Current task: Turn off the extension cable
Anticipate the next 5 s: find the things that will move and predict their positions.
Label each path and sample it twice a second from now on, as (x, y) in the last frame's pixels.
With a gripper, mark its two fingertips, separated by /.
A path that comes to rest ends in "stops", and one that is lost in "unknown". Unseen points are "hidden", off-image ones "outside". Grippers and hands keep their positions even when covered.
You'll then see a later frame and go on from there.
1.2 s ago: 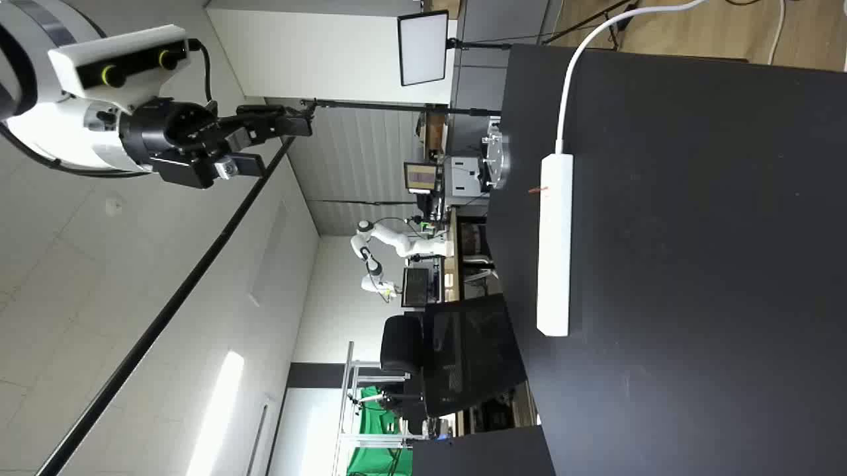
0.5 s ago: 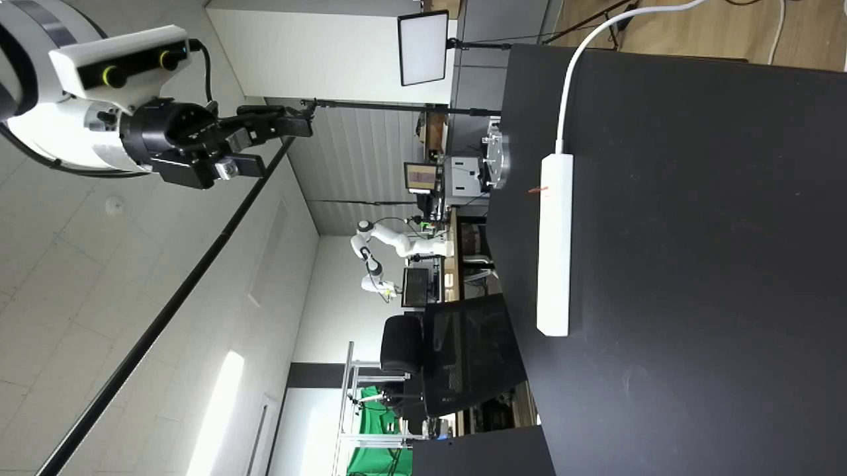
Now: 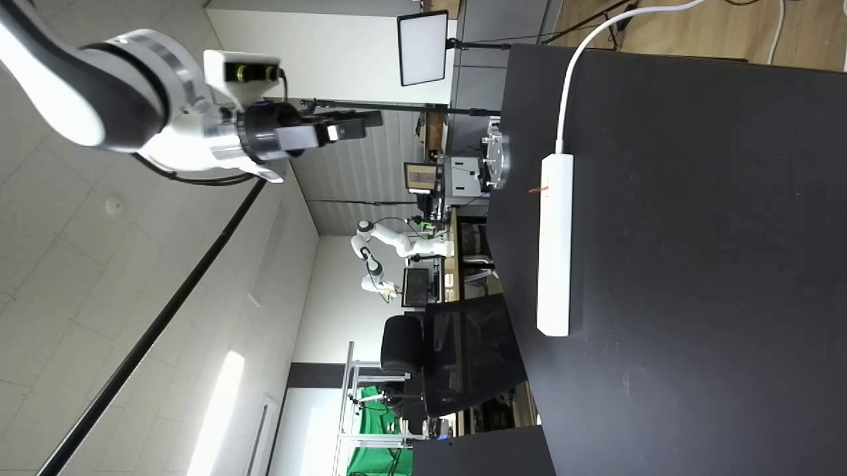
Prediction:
black robot gripper: (365, 128)/(383, 118) (426, 131)/(426, 128) (471, 132)/(458, 136) (477, 140)/(465, 144) (499, 160)/(490, 163) (517, 165)/(512, 165) (519, 168)/(516, 168) (529, 172)/(527, 172) (542, 175)/(539, 175) stops

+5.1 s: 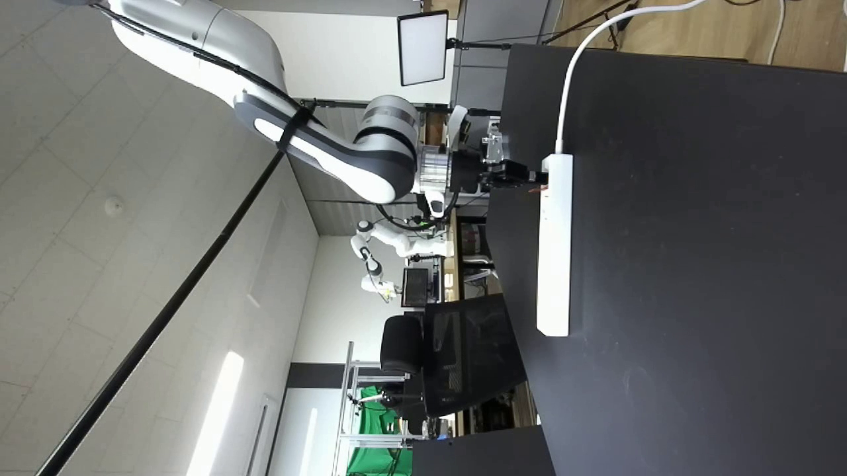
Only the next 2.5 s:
black robot gripper: (548, 178)/(545, 177) (546, 179)/(543, 177) (543, 179)/(542, 177) (541, 180)/(539, 177) (533, 181)/(532, 178) (525, 182)/(525, 180)

